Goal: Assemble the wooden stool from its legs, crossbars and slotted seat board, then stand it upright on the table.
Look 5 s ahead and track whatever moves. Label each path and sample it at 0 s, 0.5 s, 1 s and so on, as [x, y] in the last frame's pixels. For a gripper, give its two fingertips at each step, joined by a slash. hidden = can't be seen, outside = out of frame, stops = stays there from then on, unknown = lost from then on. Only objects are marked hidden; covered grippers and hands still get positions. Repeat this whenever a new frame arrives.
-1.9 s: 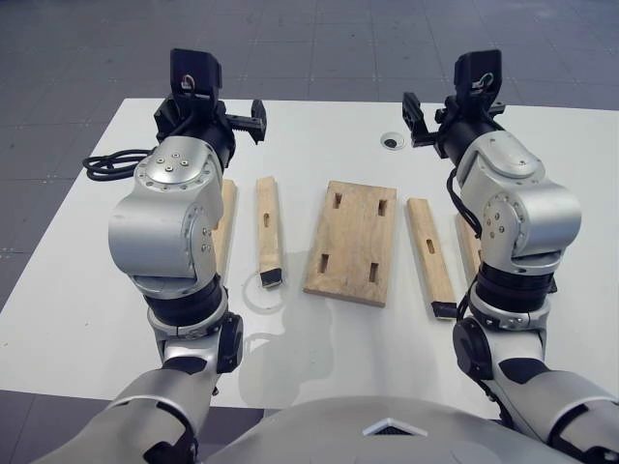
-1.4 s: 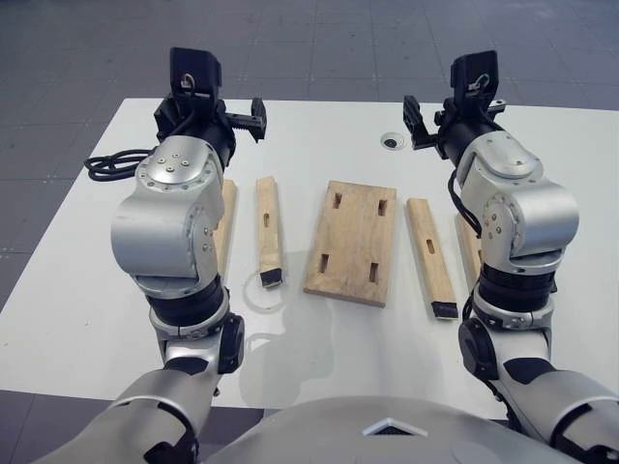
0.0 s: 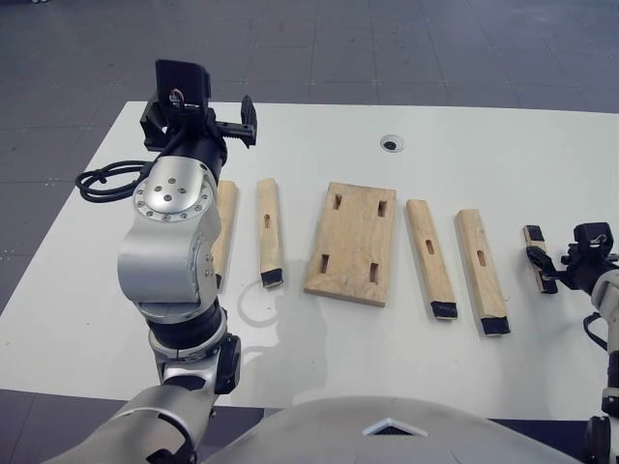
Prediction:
short wooden crossbar with black ends: [539, 259] [540, 263] [541, 263] [533, 257] [512, 222] [435, 119] [367, 109] [337, 132] [340, 134] [339, 142] [335, 153]
left gripper: [158, 95]/[247, 97] [165, 97]/[254, 100] [164, 96]/[254, 99] [164, 98]/[253, 101] [184, 101]/[262, 94] [269, 104]/[312, 64] [314, 105]/[352, 64] [323, 113]/[363, 73] [347, 112]/[378, 71] [346, 91]/[371, 56] [337, 67]/[359, 38]
right gripper: [528, 248]/[583, 247] [530, 263]/[584, 264] [525, 267]/[579, 266] [522, 258]/[557, 256] [505, 223]/[524, 219] [426, 124]/[448, 115] [357, 115]/[380, 102] [330, 140]/[351, 128] [327, 146]/[348, 134] [327, 153]/[348, 142] [325, 163]/[346, 151]

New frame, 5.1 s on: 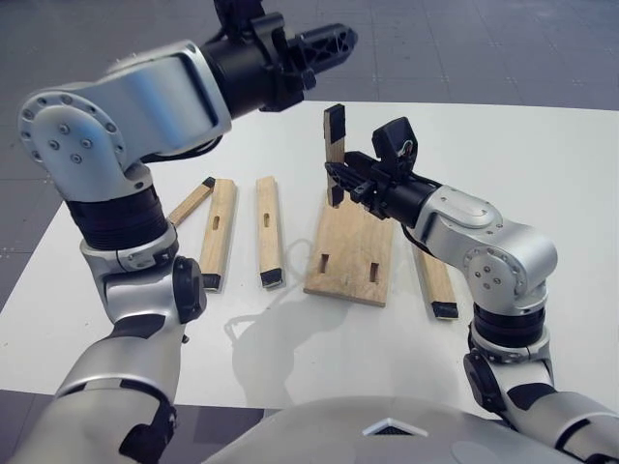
short wooden crossbar with black ends: [335, 156] [338, 154] [335, 149] [338, 143] [297, 127] [217, 132] [199, 187] [201, 199] [202, 205] [220, 204] [237, 203]
slotted wooden leg with black tip: [216, 234] [216, 234] [216, 234] [216, 234] [216, 234] [216, 234] [216, 234] [216, 234] [218, 236] [235, 235] [251, 234]
left gripper: [336, 62]/[357, 35] [348, 123]/[368, 94] [345, 140]/[356, 128] [347, 120]/[358, 114] [298, 92]/[309, 94] [203, 90]/[216, 97] [179, 150]/[193, 156] [183, 164]/[196, 170] [187, 176]/[200, 179] [206, 176]/[219, 179] [223, 174]/[236, 177]
right gripper: [325, 164]/[345, 153] [327, 160]/[347, 149] [324, 159]/[344, 147] [322, 153]/[348, 141] [327, 145]/[363, 131] [340, 135]/[392, 118] [353, 128]/[409, 114] [357, 126]/[413, 113] [360, 123]/[417, 112] stops

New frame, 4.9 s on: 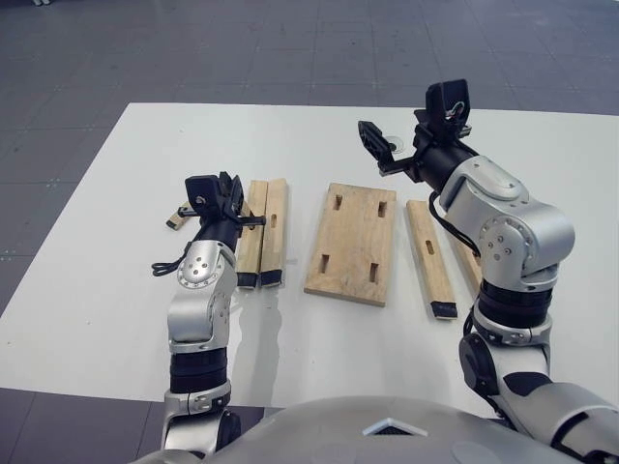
short wooden crossbar with black ends: [238, 203] [235, 203] [227, 201] [222, 202] [222, 202] [214, 208] [181, 232] hidden [181, 232] [177, 232] [168, 155]
slotted wooden leg with black tip: [251, 234] [248, 233] [242, 234] [241, 234] [241, 234] [237, 234] [221, 234] [221, 234] [221, 234] [218, 234] [219, 158]
left gripper: [224, 174]/[237, 177] [220, 173]/[232, 176] [196, 181]/[242, 183] [159, 105]/[223, 105] [162, 106]/[229, 108] outside [176, 154]/[232, 152] [169, 174]/[233, 175] [176, 257]/[219, 259] [195, 266]/[224, 268] [207, 206]/[226, 206]
right gripper: [359, 122]/[416, 110] [359, 119]/[417, 106] [355, 119]/[413, 106] [355, 119]/[413, 106] [355, 119]/[413, 106] [356, 120]/[414, 108] [362, 123]/[420, 116] [362, 125]/[420, 117] [365, 128]/[422, 120] [364, 131]/[421, 123] [357, 101]/[400, 95]

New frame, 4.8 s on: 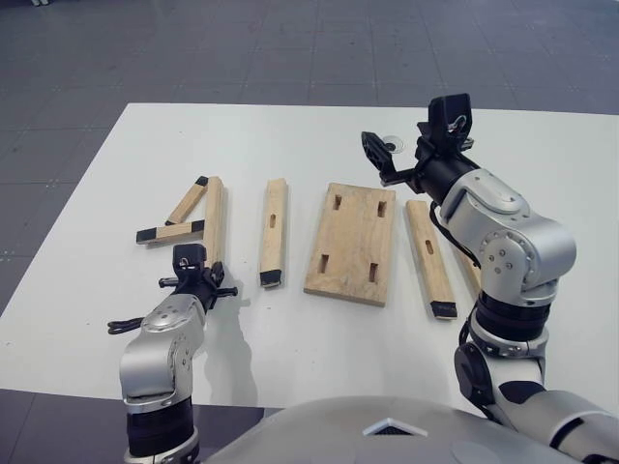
short wooden crossbar with black ends: [171, 233] [162, 39] hidden hidden hidden [348, 0] [367, 12] [399, 31] [408, 33] [405, 30] [397, 43]
slotted wooden leg with black tip: [214, 234] [226, 44] [287, 31] [348, 18] [362, 22] [369, 31] [398, 43] [442, 56] [454, 56] [451, 54] [446, 64]
left gripper: [203, 263]/[219, 263] [212, 121]/[237, 120] [261, 93]/[288, 97] [310, 65]/[340, 74] [319, 67]/[349, 79] [320, 75]/[346, 94] [326, 122]/[342, 147] [335, 196]/[337, 225] [347, 246]/[339, 275] [347, 227]/[340, 256] [330, 247]/[321, 273]
right gripper: [363, 132]/[419, 124] [349, 55]/[372, 51] [357, 30]/[369, 45] [364, 5]/[366, 38] [349, 5]/[362, 43] [342, 21]/[364, 56] [365, 49]/[387, 70] [401, 79]/[420, 81] [410, 87]/[427, 81] [407, 81]/[426, 76] [402, 95]/[419, 88]

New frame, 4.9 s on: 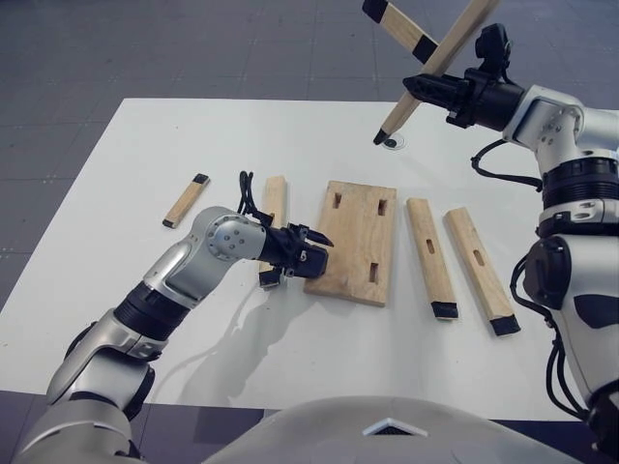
short wooden crossbar with black ends: [400, 29] [385, 98] [371, 151] [372, 169] [368, 180] [366, 179] [364, 175] [367, 175] [368, 175] [367, 177] [365, 179]
slotted wooden leg with black tip: [446, 53] [447, 108] [426, 161] [425, 178] [420, 186] [419, 181] [419, 175] stops
wooden seat board with four slots: [351, 243] [336, 259] [337, 261] [341, 265] [341, 269] [344, 269] [346, 268] [346, 268] [348, 268] [352, 269] [356, 270]
left gripper: [335, 246]/[326, 272] [309, 252]/[300, 277] [311, 255]/[302, 280] [315, 258]/[305, 283] [315, 263]/[306, 286] [322, 267]/[313, 291] [327, 270]/[318, 294] [326, 268]/[318, 293] [327, 267]/[318, 292] [330, 267]/[323, 293] [334, 267]/[329, 294]
right gripper: [402, 82]/[422, 76] [401, 148]/[409, 135] [387, 192]/[396, 179] [387, 209]/[396, 193] [383, 219]/[392, 202] [381, 237]/[394, 222] [395, 232]/[411, 214] [489, 40]/[516, 35] [393, 9]/[418, 11] outside outside

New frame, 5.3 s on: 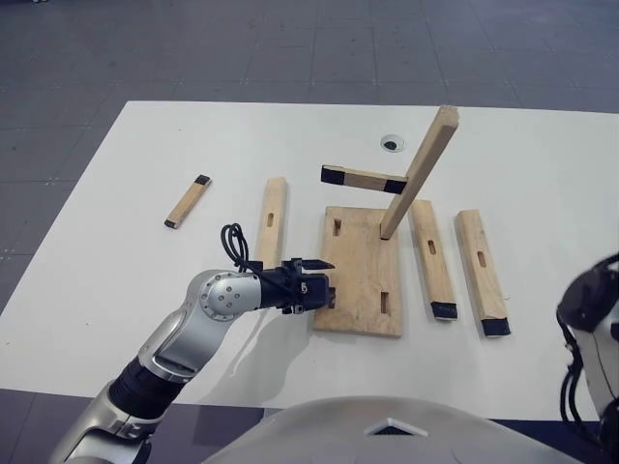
slotted wooden leg with black tip: [483, 272] [483, 272] [484, 272] [516, 182] [545, 0] [404, 7] [326, 41] [309, 65] [292, 89] [268, 91] [248, 77]
left gripper: [336, 267]/[332, 295] [329, 250]/[333, 280] [306, 148]/[328, 183] [262, 26]/[300, 55] [227, 0]/[271, 0] outside [176, 0]/[211, 0] [251, 5]/[263, 0] [327, 11]/[314, 0] [293, 16]/[281, 8] [260, 0]/[242, 0]
right gripper: outside [470, 213]/[508, 221] [471, 268]/[503, 276] [476, 283]/[502, 287] outside outside [326, 49]/[352, 37] [311, 83]/[335, 66] [297, 116]/[318, 96] [302, 109]/[324, 92] [323, 77]/[348, 70]

